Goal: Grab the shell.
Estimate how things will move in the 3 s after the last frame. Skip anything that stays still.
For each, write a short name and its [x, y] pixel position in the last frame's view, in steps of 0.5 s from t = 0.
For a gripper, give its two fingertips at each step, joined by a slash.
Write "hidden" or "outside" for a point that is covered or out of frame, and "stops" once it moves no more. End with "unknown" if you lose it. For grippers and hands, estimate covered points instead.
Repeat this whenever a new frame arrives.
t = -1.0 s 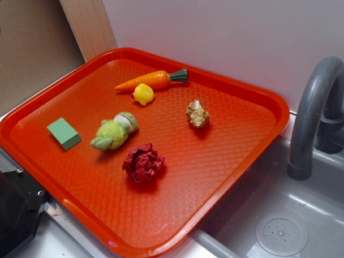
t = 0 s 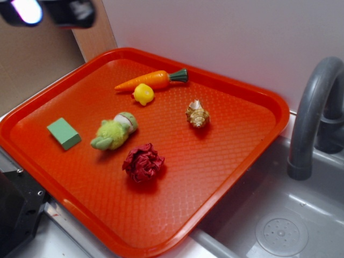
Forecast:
tan spiral seashell: [198, 114] [198, 114] [198, 114] [198, 114] [193, 114] [180, 106] [170, 83]
robot's right gripper: [45, 23]/[87, 21] [134, 41]/[186, 33] [170, 84]/[218, 78] [176, 106]/[219, 101] [183, 121]/[219, 118] [175, 109]/[206, 114] [150, 58]/[178, 68]

